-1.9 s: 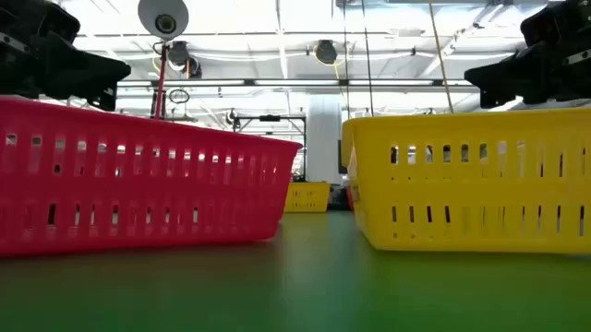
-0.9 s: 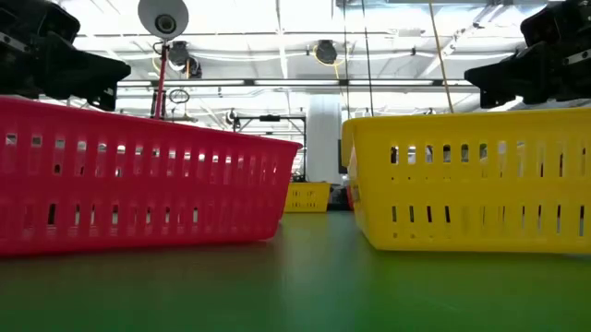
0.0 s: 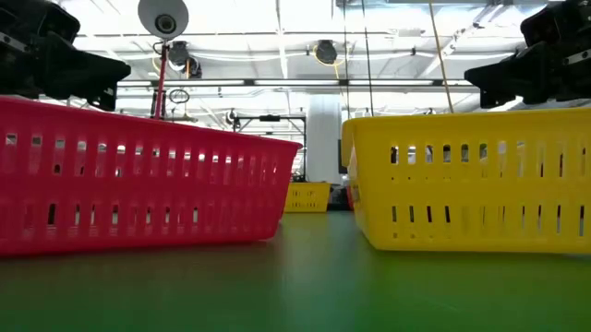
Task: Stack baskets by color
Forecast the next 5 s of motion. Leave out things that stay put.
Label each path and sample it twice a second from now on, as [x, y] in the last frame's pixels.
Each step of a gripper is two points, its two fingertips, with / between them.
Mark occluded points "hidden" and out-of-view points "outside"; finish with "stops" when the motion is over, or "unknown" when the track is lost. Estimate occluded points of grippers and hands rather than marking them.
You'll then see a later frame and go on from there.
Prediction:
robot's left gripper: [128, 70]/[123, 67] [128, 70]/[123, 67] [128, 70]/[123, 67] [128, 70]/[123, 67] [128, 70]/[123, 67] [128, 70]/[123, 67] [128, 70]/[123, 67] [128, 70]/[123, 67] [128, 68]/[124, 65] outside outside
robot's right gripper: [473, 89]/[473, 89] [473, 89]/[473, 89] [472, 88]/[472, 88] [472, 84]/[472, 84] [472, 79]/[472, 79] [472, 25]/[472, 25] outside outside outside outside outside

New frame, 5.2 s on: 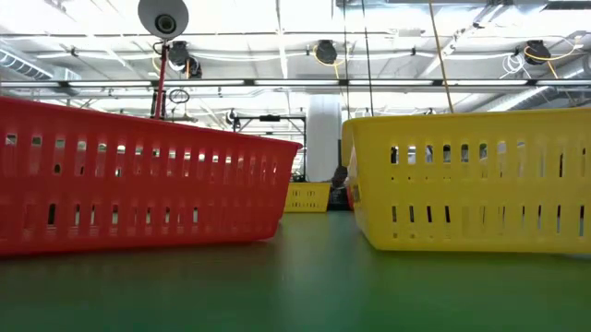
robot's right gripper: outside outside outside outside outside [414, 28]/[414, 28] [445, 56]/[447, 58] [455, 93]/[463, 96] [465, 146]/[482, 143] [467, 174]/[484, 171] [472, 184]/[480, 183]

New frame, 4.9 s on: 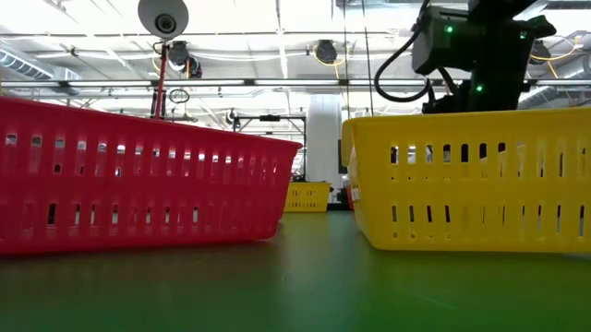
small black basket: hidden hidden [428, 166] [403, 119] [387, 68] [379, 68] [376, 68] [376, 70] [375, 71] [370, 74] [364, 77]
robot's left gripper: outside outside outside outside outside outside outside [344, 51]/[340, 54] [344, 52]/[342, 54] [343, 54]/[342, 55] [341, 57]/[341, 57]
robot's right gripper: [471, 184]/[482, 182] [474, 183]/[475, 183] [441, 170]/[441, 170] [393, 110]/[394, 111] [377, 74]/[377, 74] [366, 78]/[367, 79] [366, 79]/[366, 80] [366, 79]/[366, 80] [365, 80]/[365, 81] [363, 78]/[363, 80] [352, 65]/[355, 75]

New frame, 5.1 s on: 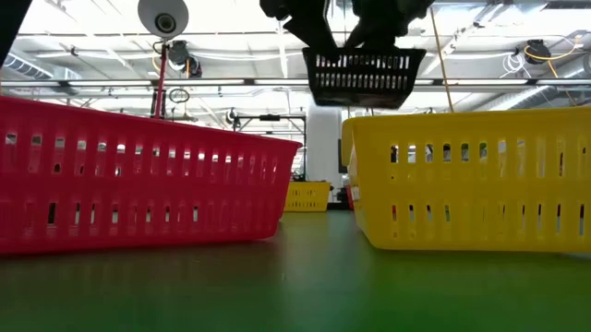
small black basket: [363, 77] [321, 59] [278, 41] [250, 39] [244, 60] [228, 74] [225, 96] [227, 123] [229, 157] [231, 168] hidden
robot's left gripper: [338, 60]/[338, 60] [311, 48]/[312, 48] [266, 12]/[267, 12] [249, 21]/[249, 21] [255, 47]/[256, 47] [242, 60]/[242, 60] [243, 85]/[244, 85] [246, 116]/[247, 117] [249, 142]/[250, 143] [254, 153]/[255, 153] [249, 166]/[250, 167]
robot's right gripper: [349, 53]/[352, 66] [388, 5]/[390, 21] [413, 26]/[411, 42] [413, 50]/[408, 63] [415, 67]/[409, 77] [413, 63]/[407, 73] stops

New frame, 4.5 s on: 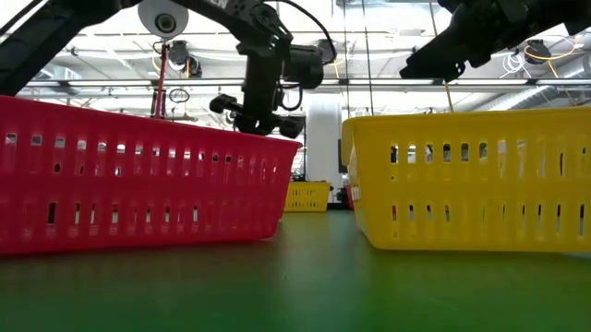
robot's left gripper: [254, 153]/[255, 153] [249, 166]/[250, 167] [249, 173]/[250, 174] [250, 175]/[255, 176] [251, 173]/[262, 176] [256, 118]/[268, 120] [251, 53]/[260, 50] outside outside outside outside
robot's right gripper: [413, 63]/[407, 73] [413, 63]/[407, 73] [413, 63]/[407, 73] [413, 63]/[407, 73] [413, 63]/[407, 73] [414, 64]/[407, 74] [414, 64]/[407, 74] [414, 64]/[408, 75] [420, 53]/[412, 67] outside/[424, 20] outside/[456, 8]

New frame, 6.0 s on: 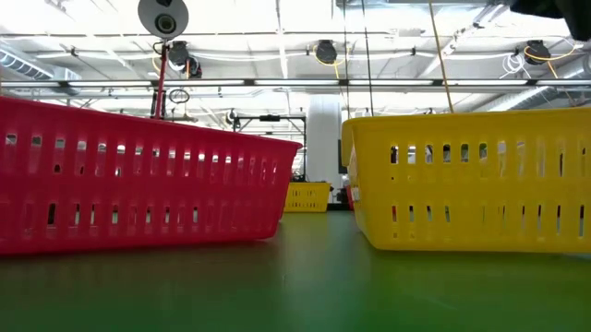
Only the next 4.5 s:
small yellow basket: hidden hidden hidden hidden hidden hidden hidden [571, 81] [514, 53] [456, 57]
robot's right gripper: outside/[579, 39] outside/[589, 104] outside outside outside outside outside outside/[589, 99] [513, 65]/[513, 66] [484, 79]/[484, 81]

